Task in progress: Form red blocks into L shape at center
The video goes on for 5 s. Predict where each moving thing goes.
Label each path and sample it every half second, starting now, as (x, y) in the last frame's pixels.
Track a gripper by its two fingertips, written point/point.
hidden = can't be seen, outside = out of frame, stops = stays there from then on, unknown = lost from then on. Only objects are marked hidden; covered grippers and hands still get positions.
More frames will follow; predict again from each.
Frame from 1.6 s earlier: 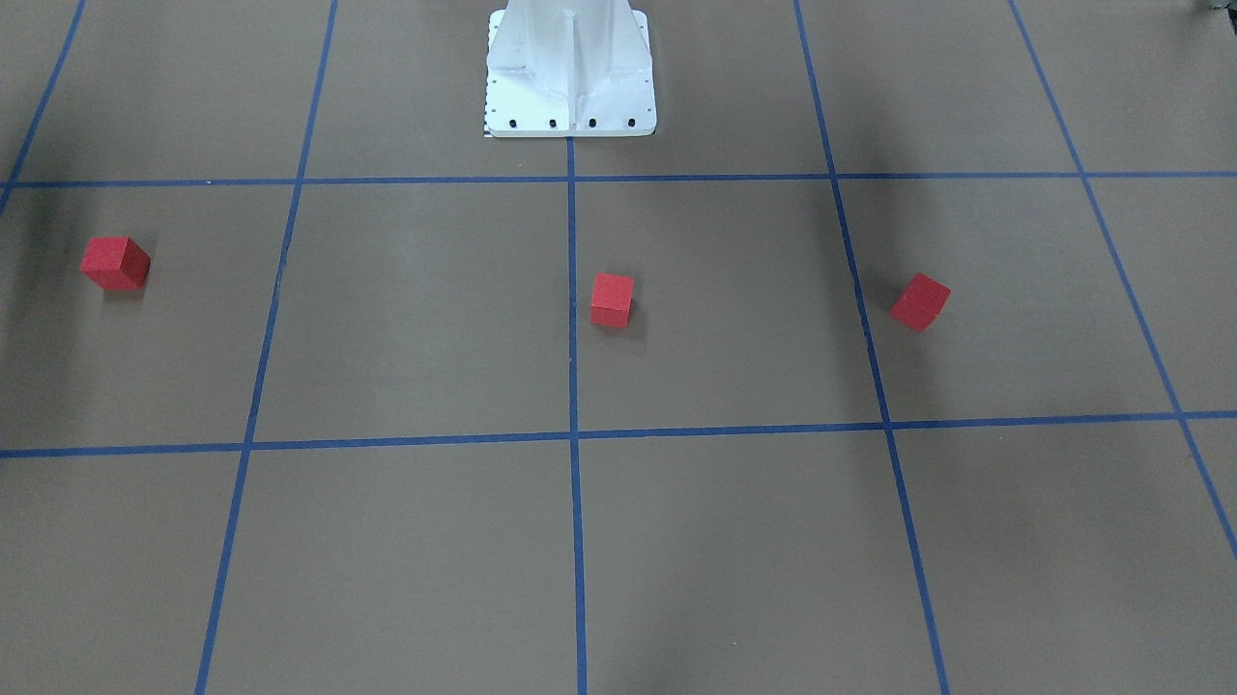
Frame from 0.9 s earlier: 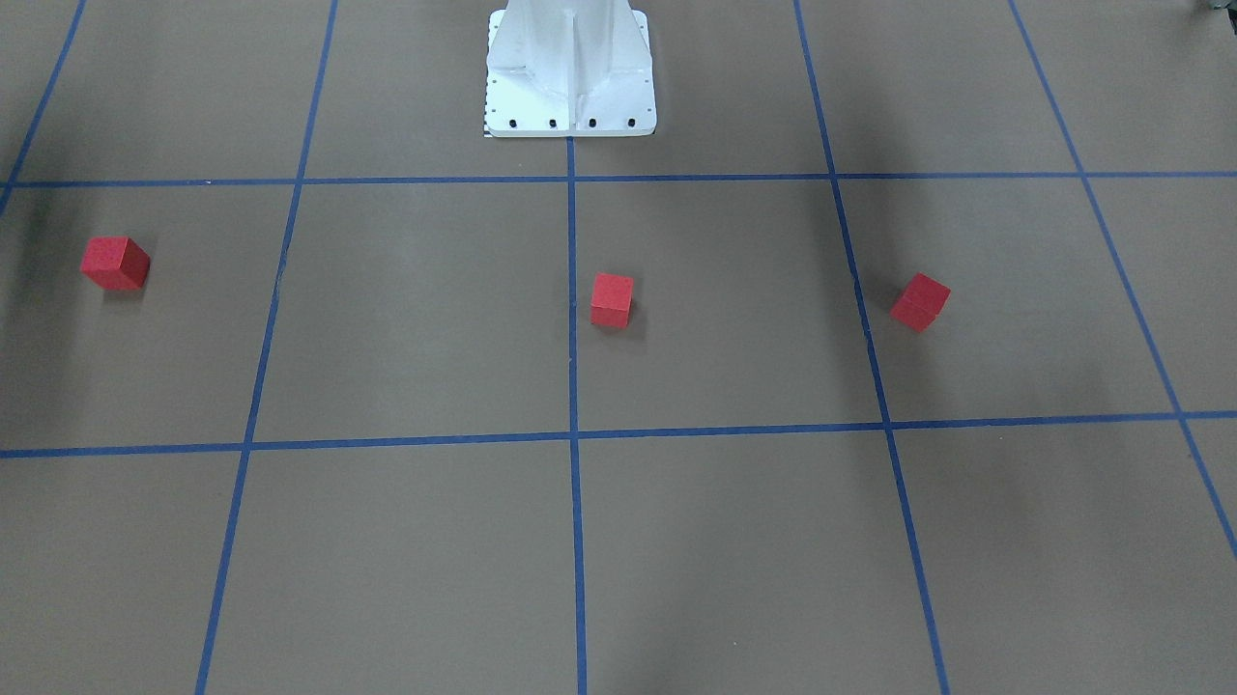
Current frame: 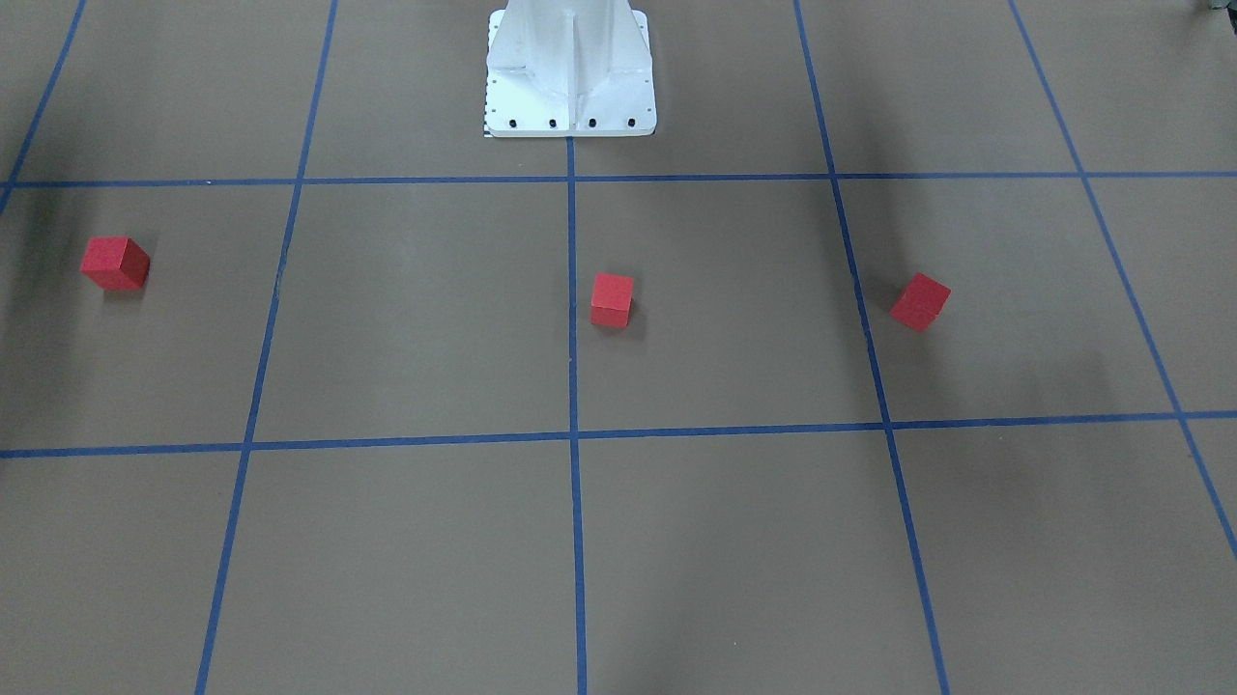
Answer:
red cube: (116, 265) (116, 265) (116, 265) (116, 265) (116, 265) (120, 262) (126, 260) (134, 257) (219, 259) (414, 240) (494, 239)
robot's right gripper: outside outside (32, 292)/outside (97, 250)/(31, 254) (129, 250)/(63, 253) (137, 259)/(72, 261) (147, 266)/(96, 267) (155, 255)/(119, 258) (240, 257)/(202, 261) (440, 238)/(400, 238) (574, 237)/(534, 236)

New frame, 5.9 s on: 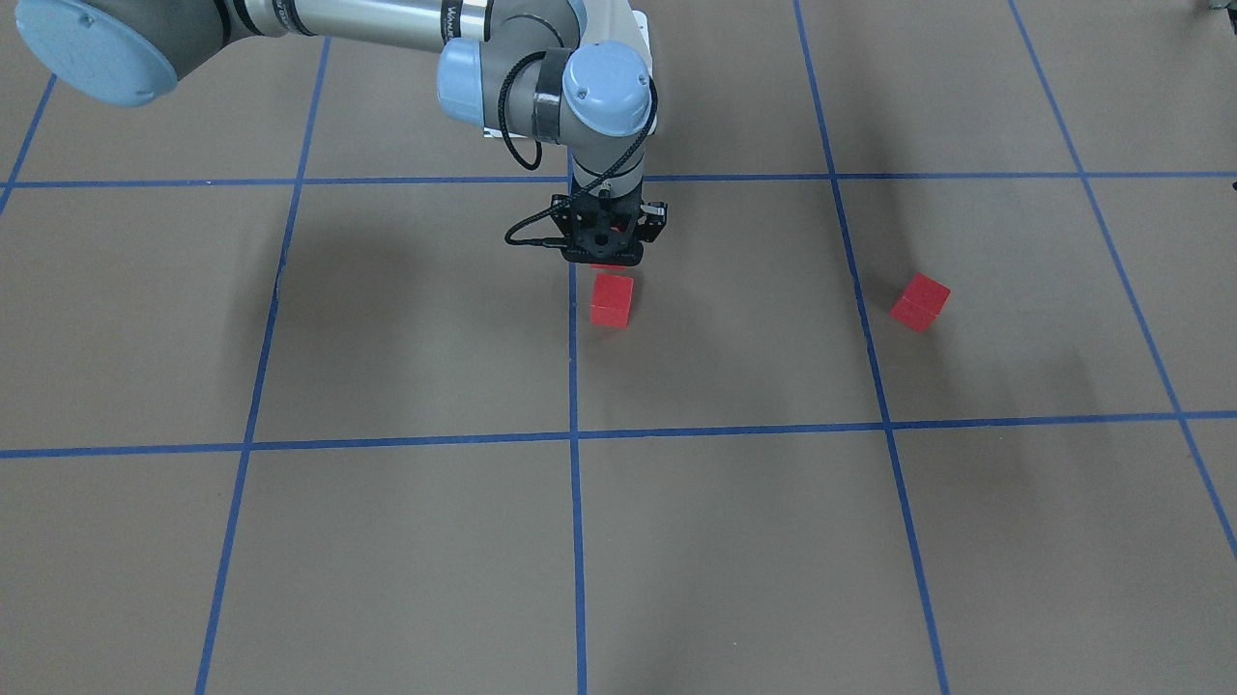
red cube: (609, 241) (611, 258) (612, 261) (613, 262) stops
robot's left gripper: outside outside/(1235, 192) outside/(1235, 192) outside/(1235, 192) outside/(1235, 191) outside/(1235, 190) outside/(1235, 190) outside/(1234, 189) outside/(1228, 186) outside/(1228, 186) outside/(1206, 197)
robot's right gripper: (627, 250)/(591, 247) (628, 271)/(593, 268) (634, 273)/(598, 271) (635, 276)/(600, 274) (632, 275)/(597, 273) (632, 276)/(596, 273) (630, 278)/(595, 274) (630, 278)/(594, 275) (630, 280)/(594, 276) (641, 279)/(584, 274) (642, 271)/(577, 265)

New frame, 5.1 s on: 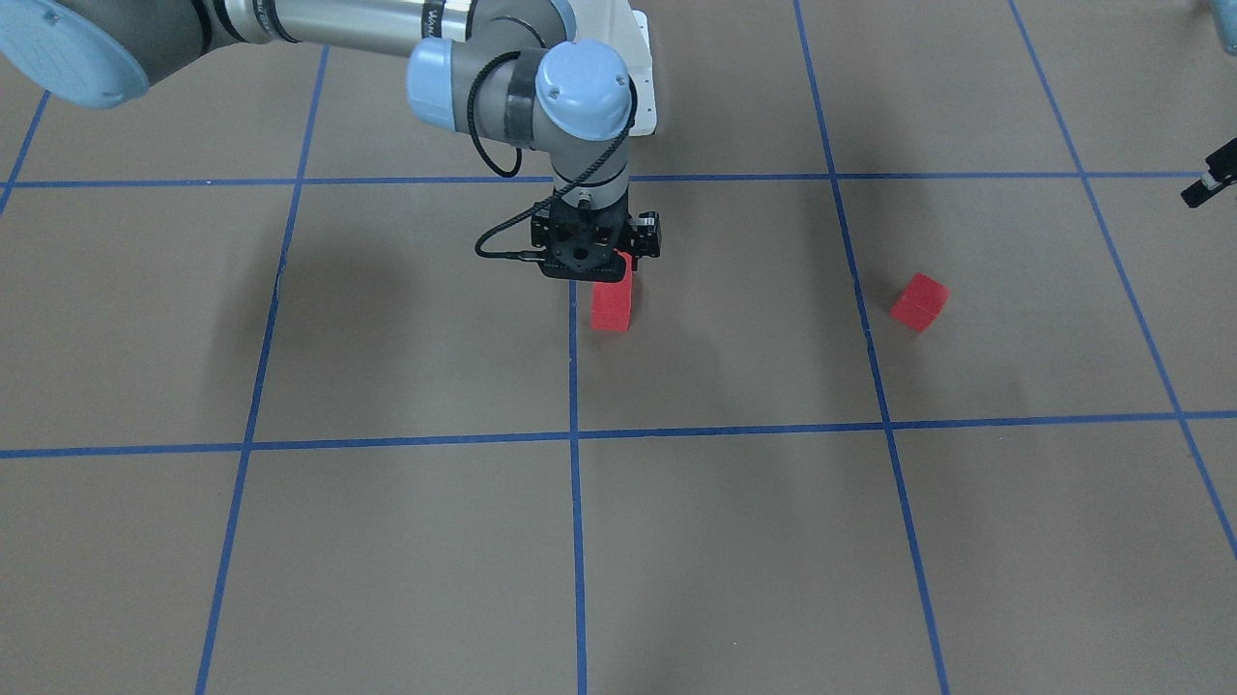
red cube: (920, 301) (920, 301) (920, 301) (920, 301) (920, 301) (920, 301) (920, 301) (920, 301) (880, 297) (827, 291) (776, 287)
robot's left gripper: outside/(1189, 202) (1139, 232)/(1084, 225) (1045, 262)/(978, 241) (1004, 278)/(938, 251) (970, 298)/(908, 270) (952, 312)/(891, 284) (949, 318)/(889, 291) (945, 320)/(890, 295) (934, 304)/(897, 294) (899, 289)/(861, 294) (780, 280)/(756, 305)
robot's right gripper: (632, 268)/(566, 262) (506, 275)/(436, 264) (399, 310)/(326, 302) (334, 324)/(259, 319) (330, 325)/(255, 321) (332, 325)/(257, 321) (333, 326)/(258, 321) (334, 326)/(259, 321) (334, 325)/(259, 321) (330, 327)/(255, 322) (288, 342)/(211, 333)

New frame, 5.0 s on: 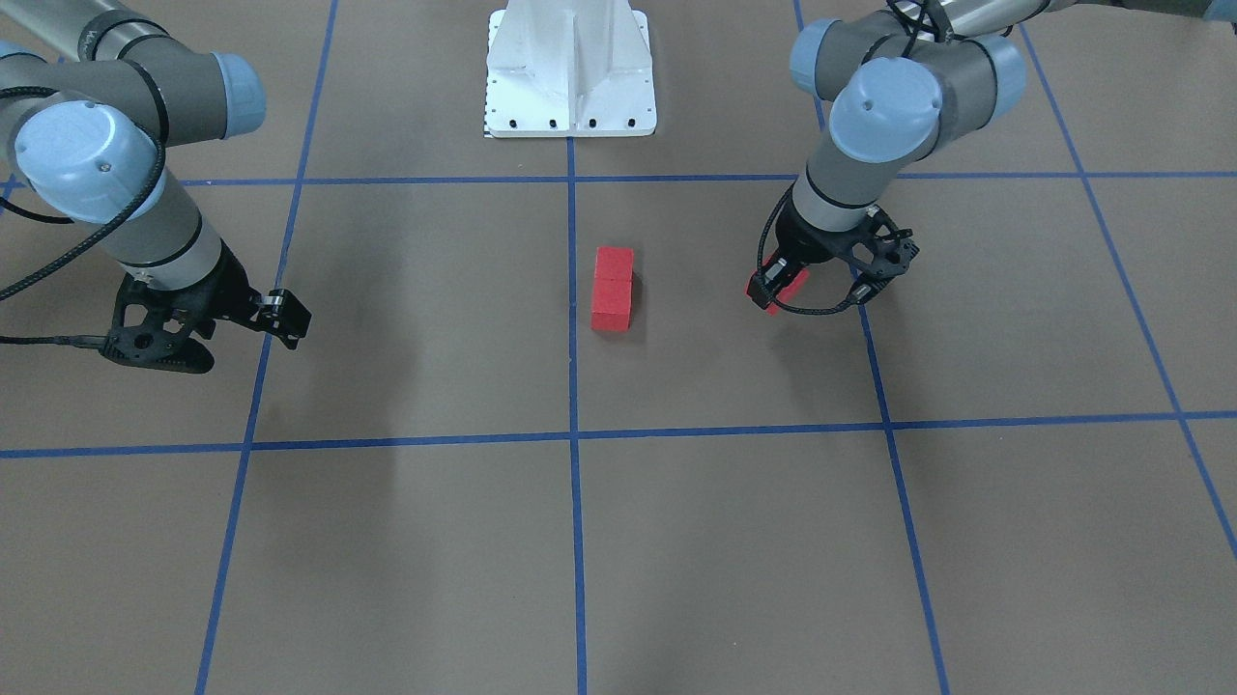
red cube: (779, 286) (739, 299) (700, 312) (670, 318) (663, 312) (656, 305) (651, 302) stops
robot's left gripper: (787, 280)/(761, 304) (704, 301)/(693, 335) (680, 310)/(678, 346) (672, 309)/(676, 344) (658, 301)/(662, 335) (653, 294)/(656, 328) (649, 290)/(652, 324) stops
robot's right gripper: (293, 341)/(216, 332) (247, 351)/(169, 337) (232, 349)/(156, 334) stops

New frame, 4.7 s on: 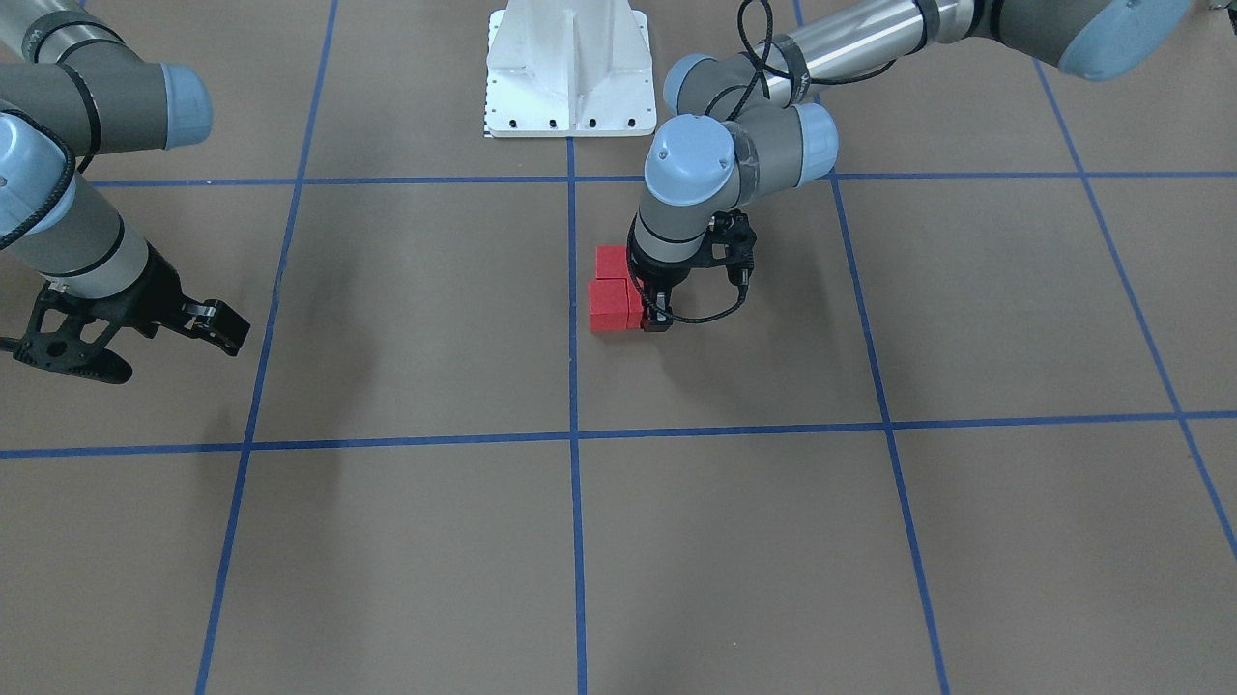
robot's left gripper: (645, 293)/(647, 326) (643, 279)/(645, 332) (648, 274)/(650, 331) (720, 235)/(716, 289) (786, 205)/(773, 256) (896, 197)/(865, 238) (1119, 218)/(1061, 239) outside/(1189, 234) outside/(1226, 226) outside outside
robot's right gripper: (233, 347)/(157, 331) (234, 347)/(158, 331) (235, 347)/(159, 331) (234, 347)/(158, 331) (232, 347)/(157, 331) (180, 352)/(101, 337) (17, 346)/outside outside outside stops

